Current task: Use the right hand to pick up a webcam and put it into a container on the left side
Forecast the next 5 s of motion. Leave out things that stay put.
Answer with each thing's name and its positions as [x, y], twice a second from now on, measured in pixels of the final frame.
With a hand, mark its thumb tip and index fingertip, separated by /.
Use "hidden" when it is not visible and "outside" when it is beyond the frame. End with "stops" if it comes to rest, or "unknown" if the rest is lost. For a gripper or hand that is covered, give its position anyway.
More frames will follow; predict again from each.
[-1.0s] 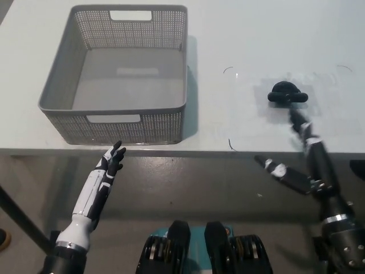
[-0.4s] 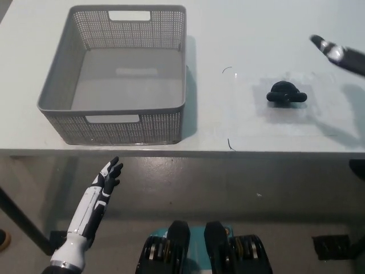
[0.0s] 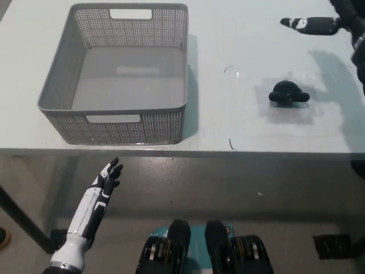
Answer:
black webcam: [287, 94] [287, 94] [287, 94] [287, 94] [287, 94] [286, 94] [281, 86] [283, 62] hidden hidden hidden
left robot hand: [112, 179]/[117, 159] [111, 176]/[116, 155] [110, 174]/[115, 153] [109, 171]/[114, 149] [108, 167]/[114, 145] [109, 165]/[114, 142] [110, 158]/[116, 135] [109, 156]/[115, 134] [106, 158]/[111, 135] [105, 169]/[110, 147] [118, 171]/[120, 149]
right robot hand: [281, 22]/[314, 0] [263, 49]/[283, 5] [262, 70]/[280, 30] [262, 88]/[279, 51] [263, 107]/[279, 73] [265, 107]/[279, 75] [269, 90]/[276, 68] [273, 68]/[273, 53] outside outside [73, 1]/[83, 0]

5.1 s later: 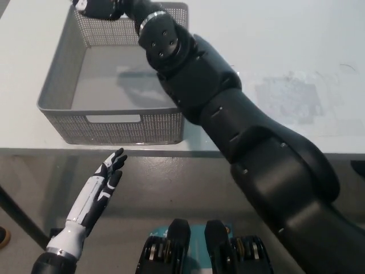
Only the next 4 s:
black webcam: hidden [103, 39] [124, 58] [141, 66] [141, 67] [144, 68] [144, 68] stops
left robot hand: [120, 171]/[122, 149] [137, 170]/[132, 144] [138, 166]/[133, 138] [143, 161]/[136, 132] [147, 159]/[140, 129] [145, 160]/[141, 132] [135, 159]/[140, 137] [122, 168]/[128, 147] [103, 175]/[113, 152]
right robot hand: [73, 1]/[83, 0] [94, 46]/[99, 24] [117, 67]/[120, 46] [124, 88]/[133, 52] [124, 85]/[140, 43] outside [187, 18]/[231, 8] [257, 133]/[283, 81] [288, 199]/[305, 149]

